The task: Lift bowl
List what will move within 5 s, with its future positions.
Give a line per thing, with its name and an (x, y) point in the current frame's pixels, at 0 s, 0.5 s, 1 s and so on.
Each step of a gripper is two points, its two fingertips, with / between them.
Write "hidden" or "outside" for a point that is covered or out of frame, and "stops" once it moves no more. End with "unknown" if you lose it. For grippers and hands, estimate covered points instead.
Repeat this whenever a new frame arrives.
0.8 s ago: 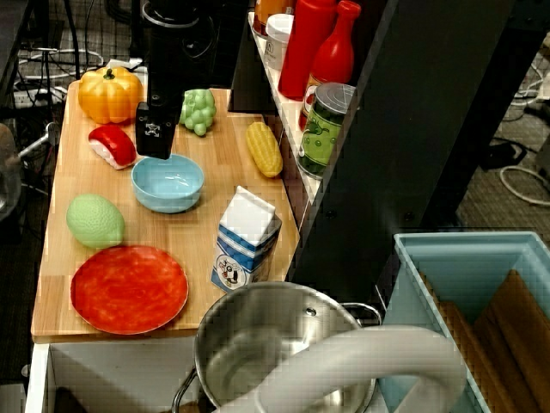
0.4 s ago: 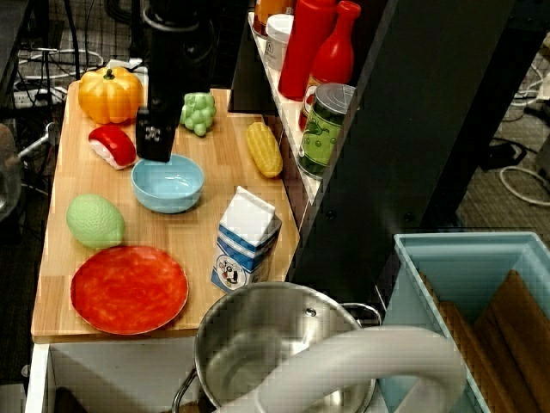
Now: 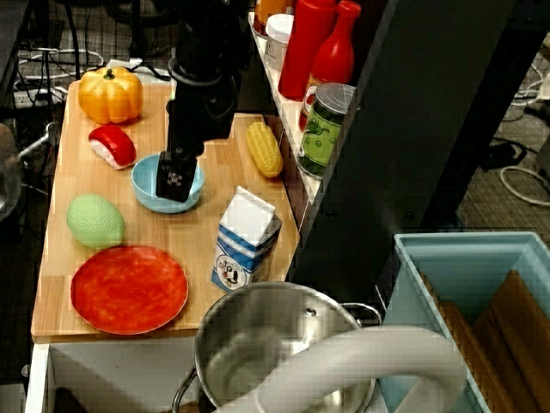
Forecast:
light blue bowl: (168, 183) (168, 183) (168, 183) (168, 183) (168, 183) (167, 183) (162, 182) (160, 165) (189, 115) (188, 86) (187, 58)
black robot gripper: (172, 199)/(180, 166) (169, 222)/(180, 185) (164, 223)/(176, 187) (158, 217)/(171, 183) (158, 218)/(171, 185) (157, 219)/(168, 188) (149, 213)/(156, 197) (149, 194)/(156, 181) (184, 139)/(187, 129) (182, 107)/(185, 98) (180, 75)/(182, 67)

